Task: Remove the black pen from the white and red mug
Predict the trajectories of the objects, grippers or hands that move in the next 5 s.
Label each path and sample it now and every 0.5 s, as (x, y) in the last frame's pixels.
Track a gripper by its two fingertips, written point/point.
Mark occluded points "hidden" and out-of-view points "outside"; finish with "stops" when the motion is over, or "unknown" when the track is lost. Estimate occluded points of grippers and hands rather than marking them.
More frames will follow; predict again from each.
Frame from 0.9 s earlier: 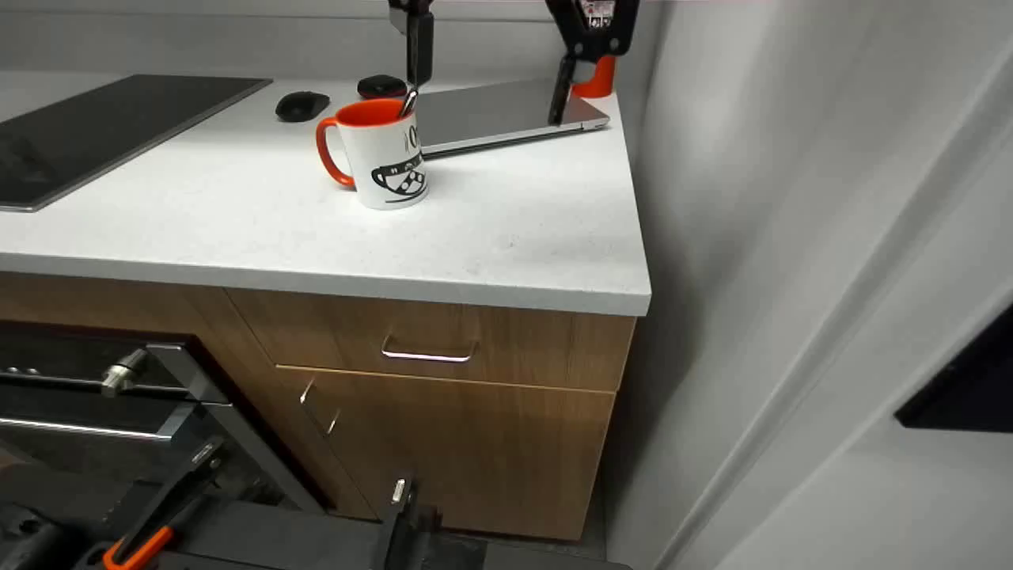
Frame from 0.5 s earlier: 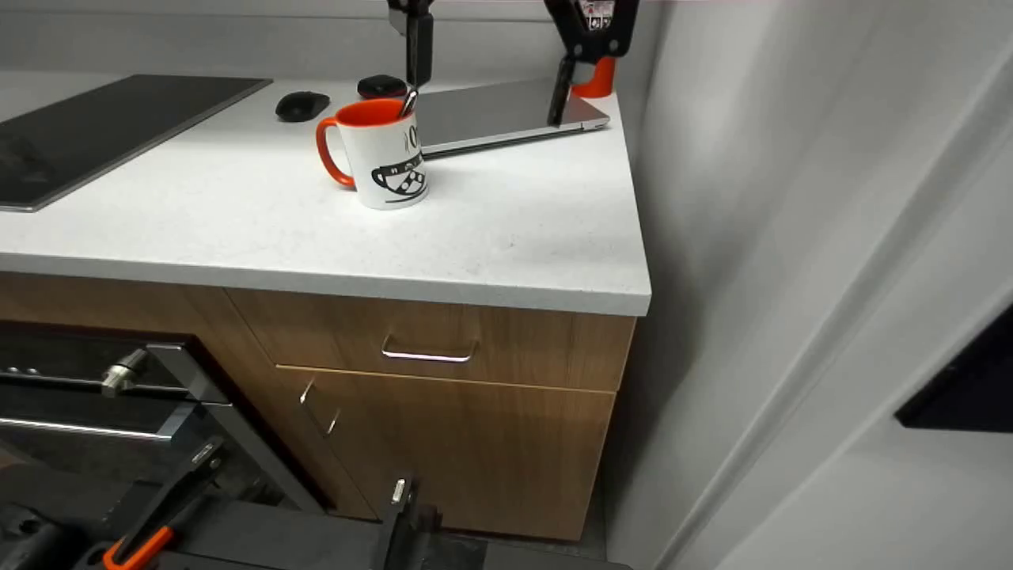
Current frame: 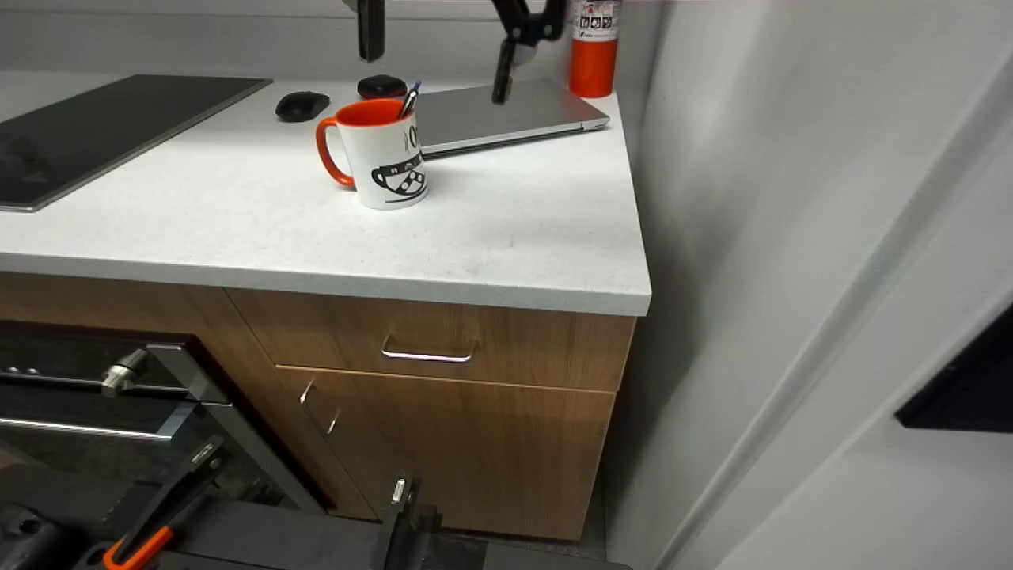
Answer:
black pen: (393, 136) (393, 136) (393, 136) (393, 136) (393, 136) (393, 136) (393, 136) (395, 136) (397, 120) (403, 60) (408, 0)
gripper: (501, 97)/(380, 60) (426, 54)/(324, 26) (428, 59)/(327, 31) (428, 65)/(328, 38) (444, 89)/(357, 69) (443, 115)/(366, 91) (436, 101)/(365, 72) (430, 100)/(397, 86) (421, 87)/(412, 83) (410, 21)/(400, 16) outside

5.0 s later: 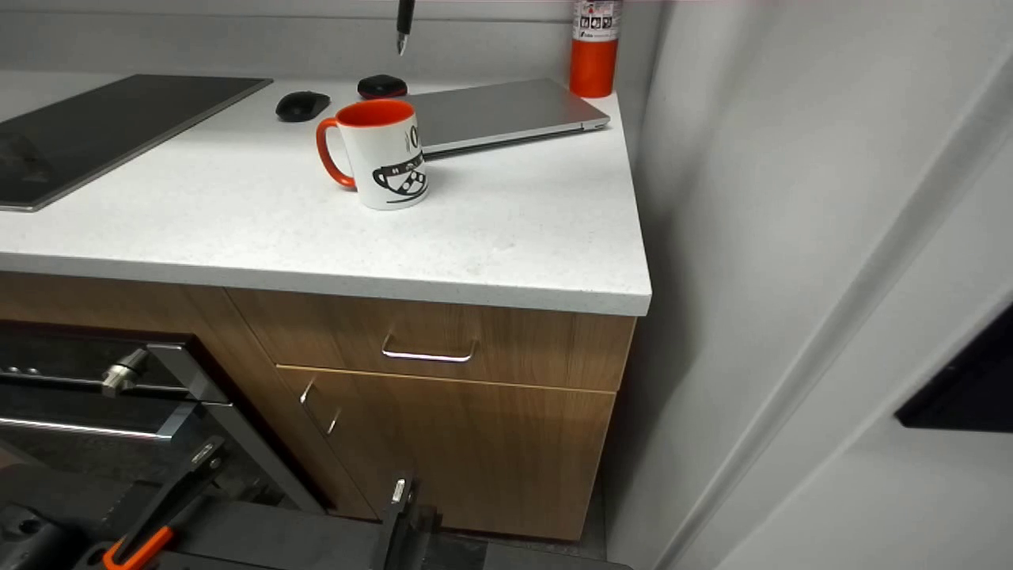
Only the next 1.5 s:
black pen: (408, 0) (453, 128) (454, 199) (459, 210)
gripper: outside (473, 65)/(461, 63) (480, 154)/(471, 153) (503, 137)/(475, 132)

